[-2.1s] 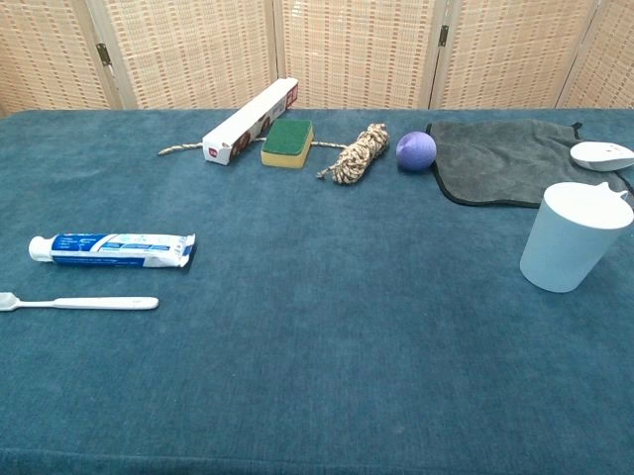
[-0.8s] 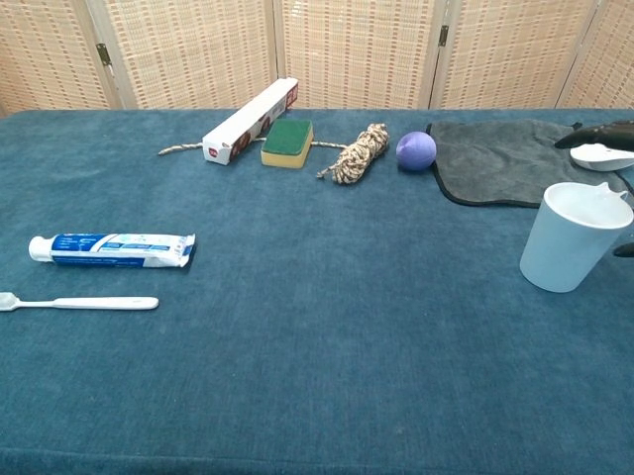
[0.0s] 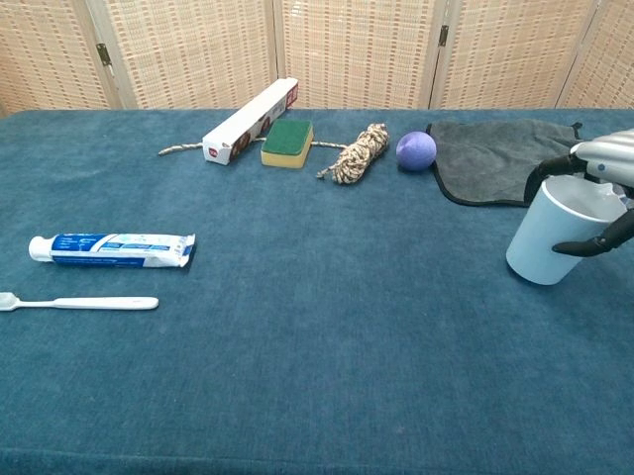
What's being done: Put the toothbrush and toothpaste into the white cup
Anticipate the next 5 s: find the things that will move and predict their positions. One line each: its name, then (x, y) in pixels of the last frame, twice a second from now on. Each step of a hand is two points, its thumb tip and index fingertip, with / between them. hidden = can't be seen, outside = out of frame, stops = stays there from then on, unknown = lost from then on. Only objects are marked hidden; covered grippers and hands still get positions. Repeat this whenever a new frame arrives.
white plastic cup: (563, 229) (440, 201) (313, 198) (256, 208) (233, 212) (219, 217) stops
left robot hand: outside outside outside outside outside outside outside outside (0, 222)/(13, 165) (9, 271)/(44, 211) (25, 284)/(66, 249)
right robot hand: (554, 248)/(527, 200) (433, 217)/(410, 172) (303, 213)/(283, 173) (244, 227)/(224, 188) (225, 233)/(195, 183) (242, 225)/(185, 141) (311, 164)/(257, 62) (479, 152)/(433, 40) (595, 145)/(557, 27) (610, 146)/(576, 31) (620, 149)/(588, 36)

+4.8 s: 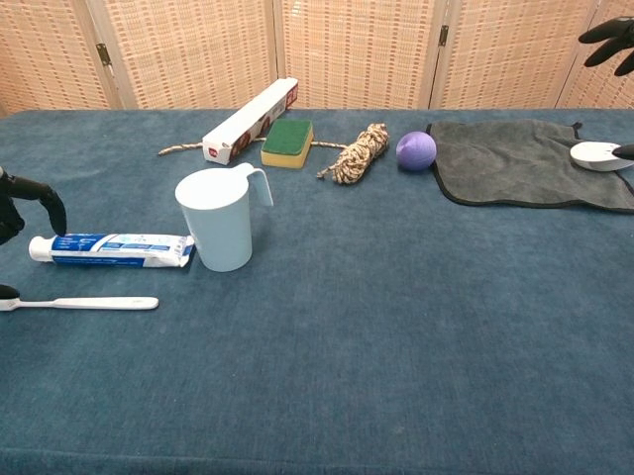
white toothbrush: (77, 303) (77, 303) (77, 303) (80, 306) (82, 328) (83, 342) (82, 343) (75, 345) stops
left robot hand: (17, 294)/(61, 233) (34, 273)/(70, 268) (21, 293)/(60, 286) (29, 307)/(68, 299) (48, 316)/(80, 317) (89, 304)/(124, 304) (103, 311)/(142, 308) (80, 296)/(118, 291) (33, 283)/(70, 277) (58, 280)/(100, 272) (62, 288)/(100, 282)
right robot hand: (613, 151)/(580, 39) (627, 146)/(598, 33) (625, 149)/(596, 40) (632, 153)/(606, 43) (632, 153)/(615, 42) (632, 148)/(628, 34) outside (632, 151)/(623, 38) (632, 148)/(622, 34) (632, 148)/(626, 34) outside

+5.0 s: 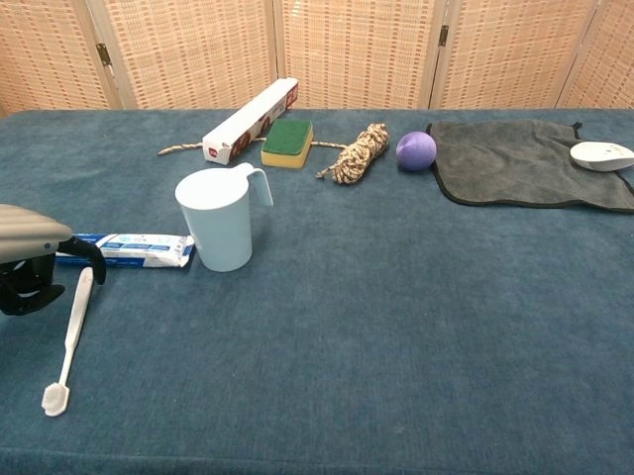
white toothbrush: (71, 341) (78, 333) (73, 328) (73, 328) (73, 328) (74, 327) (76, 324) (76, 296) (73, 213) (121, 106) (194, 78)
left robot hand: (62, 288)/(100, 282) (17, 298)/(54, 295) (8, 320)/(30, 305) (42, 329)/(75, 294) (57, 337)/(84, 306) (66, 333)/(83, 313) (71, 331)/(80, 314) (74, 305)/(78, 290) (68, 226)/(69, 210) (115, 125)/(114, 110) (189, 99)/(186, 86)

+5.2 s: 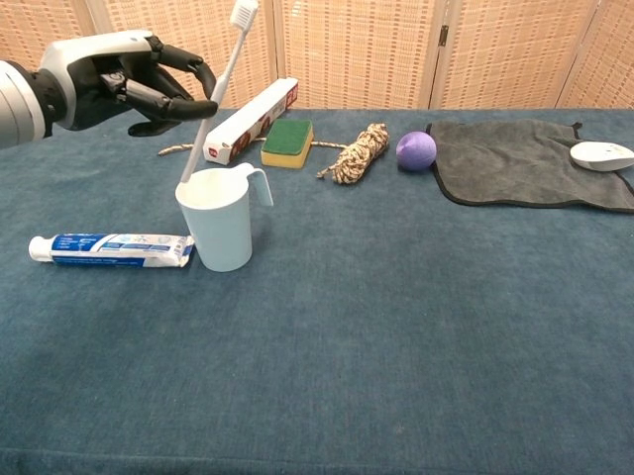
white toothbrush: (220, 87) (228, 91) (227, 142) (238, 184) stops
blue and white toothpaste tube: (114, 250) (114, 250) (114, 250) (114, 250) (114, 250) (114, 250) (108, 259) (104, 267) (104, 267) (97, 254) (74, 196)
left robot hand: (215, 108)/(212, 96) (224, 111)/(219, 100) (207, 140)/(211, 127) (157, 151)/(175, 130) (100, 172)/(125, 143) (83, 235)/(119, 198) (87, 267)/(116, 237) (88, 279)/(117, 249) (103, 281)/(127, 253) (104, 265)/(118, 237) (74, 202)/(74, 166)

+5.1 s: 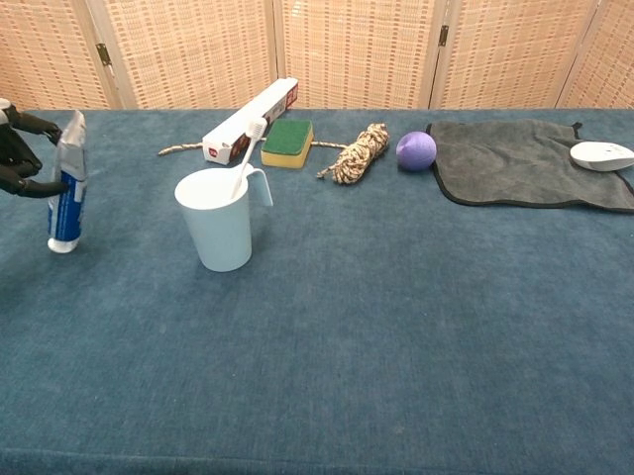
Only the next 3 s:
blue and white toothpaste tube: (68, 182) (75, 99) (120, 66) (169, 76) (194, 104) (193, 147) (192, 175)
left robot hand: (66, 187)/(63, 149) (60, 96)/(44, 66) (102, 51)/(92, 29) (158, 63)/(152, 39) (188, 99)/(184, 65) (182, 142)/(181, 105) (175, 165)/(175, 127)

